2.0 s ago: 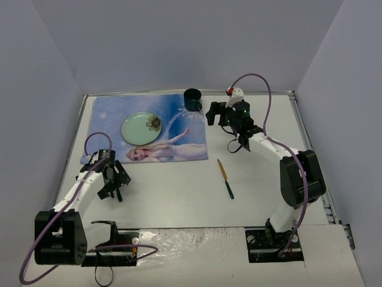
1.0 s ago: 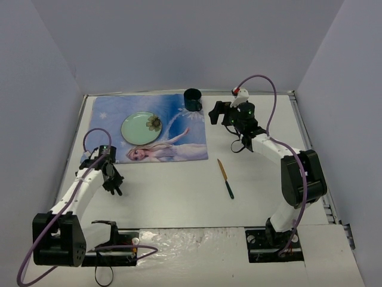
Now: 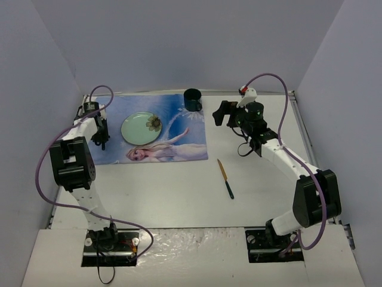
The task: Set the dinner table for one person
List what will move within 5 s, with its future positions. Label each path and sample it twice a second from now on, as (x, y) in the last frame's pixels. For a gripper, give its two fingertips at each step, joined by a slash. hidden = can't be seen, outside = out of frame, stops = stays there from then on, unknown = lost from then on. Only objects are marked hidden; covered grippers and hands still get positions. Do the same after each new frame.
gold knife with dark green handle: (226, 179) (226, 179) (226, 179) (226, 179) (226, 179) (226, 179) (226, 179) (226, 179) (224, 179) (221, 181) (210, 161)
robot's left gripper: (102, 142)/(104, 142) (102, 141)/(105, 141) (102, 145)/(104, 145) (101, 145)/(103, 145) (96, 144)/(103, 144) (88, 141)/(101, 139) (86, 144)/(109, 137) (105, 161)/(128, 157) stops
robot's right gripper: (214, 114)/(233, 113) (214, 118)/(233, 116) (215, 120)/(234, 119) (215, 121)/(234, 120) (216, 123)/(235, 122) (218, 139)/(238, 138) (215, 168)/(235, 169) (214, 182)/(233, 182) (216, 186)/(227, 186) (218, 189)/(222, 189) (220, 186)/(222, 186)

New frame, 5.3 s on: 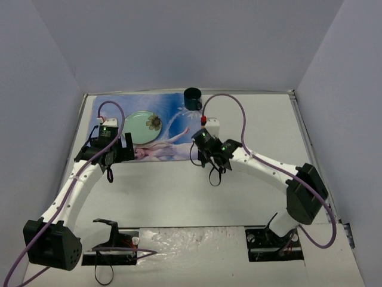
gold knife with dark green handle: (204, 149) (188, 133) (188, 128) (187, 127) (187, 127) (187, 128) stops
robot's left gripper: (105, 159)/(129, 156) (92, 162)/(116, 156) (91, 163)/(116, 158) (92, 163)/(116, 158) (92, 163)/(117, 158) (93, 163)/(118, 158) (93, 163)/(118, 158) (93, 163)/(118, 158) (91, 162)/(117, 157) (72, 166)/(101, 158) (69, 176)/(99, 168)
robot's right gripper: (201, 155)/(204, 155) (185, 138)/(187, 138) (187, 130)/(189, 130) (184, 131)/(186, 131) (184, 134)/(186, 134) (185, 135)/(187, 135) (187, 137)/(189, 137) (187, 138)/(191, 138) (185, 121)/(201, 121) (231, 124)/(257, 125) (272, 145)/(299, 151)

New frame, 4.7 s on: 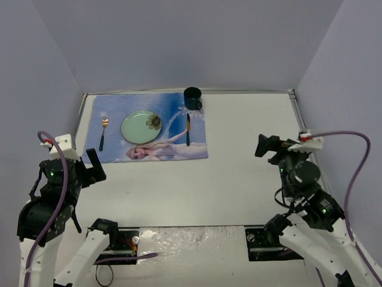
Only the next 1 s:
robot's left gripper: (71, 172)/(100, 165) (63, 181)/(93, 171) (58, 185)/(87, 174)
robot's right gripper: (259, 136)/(286, 140) (272, 145)/(299, 152) (265, 143)/(292, 149)

